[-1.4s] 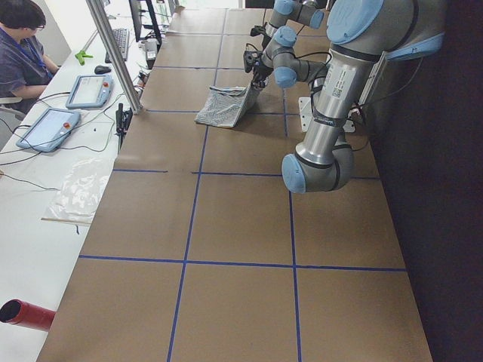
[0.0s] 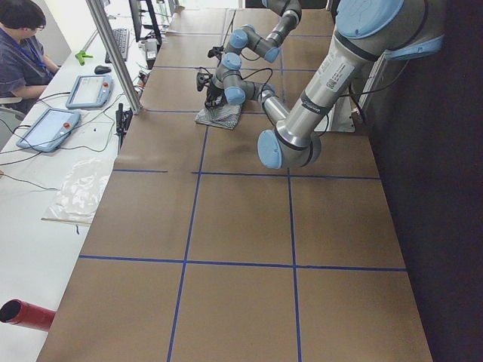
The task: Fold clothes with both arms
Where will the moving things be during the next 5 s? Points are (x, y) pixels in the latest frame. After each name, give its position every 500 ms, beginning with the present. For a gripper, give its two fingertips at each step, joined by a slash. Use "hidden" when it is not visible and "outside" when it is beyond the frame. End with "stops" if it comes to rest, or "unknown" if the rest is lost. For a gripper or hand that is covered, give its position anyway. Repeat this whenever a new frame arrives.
robot's left gripper: (206, 106)/(206, 106) (206, 109)/(206, 108) (206, 111)/(206, 110) (206, 114)/(205, 111) (199, 121)/(202, 109) (191, 128)/(196, 114) stops
robot's right gripper: (216, 88)/(216, 88) (214, 89)/(214, 89) (211, 86)/(212, 86) (211, 87)/(211, 86) (207, 89)/(213, 83) (216, 97)/(219, 88) (225, 103)/(225, 92) (226, 104)/(226, 92) (221, 102)/(222, 90) (209, 97)/(211, 85) (196, 88)/(198, 75)

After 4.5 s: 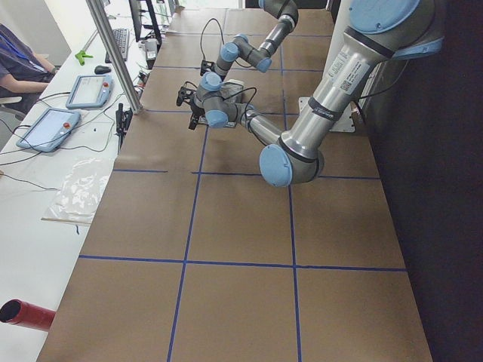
robot's left gripper: (191, 129)/(196, 114) (192, 128)/(196, 113) (198, 125)/(201, 110) (211, 119)/(213, 106) (209, 120)/(210, 107) (197, 125)/(198, 112) (184, 128)/(184, 116) (186, 117)/(188, 104) (188, 116)/(194, 102) (178, 144)/(191, 130) (185, 203)/(196, 184)
robot's right gripper: (210, 98)/(211, 86) (196, 88)/(198, 76) (189, 79)/(192, 68) (191, 75)/(193, 65) (192, 75)/(194, 64) (193, 75)/(195, 64) (194, 75)/(195, 64) (195, 74)/(197, 65) (201, 52)/(201, 43) (217, 23)/(214, 15) (236, 16)/(234, 8)

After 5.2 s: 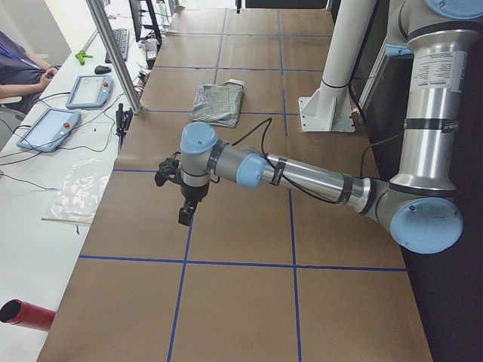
robot's left gripper: (187, 225)/(199, 203) (217, 273)/(223, 245) (220, 267)/(224, 239) (216, 263)/(221, 236) (210, 259)/(216, 232) stops
robot's right gripper: (239, 15)/(237, 8) (242, 13)/(242, 6) (244, 13)/(244, 7) stops

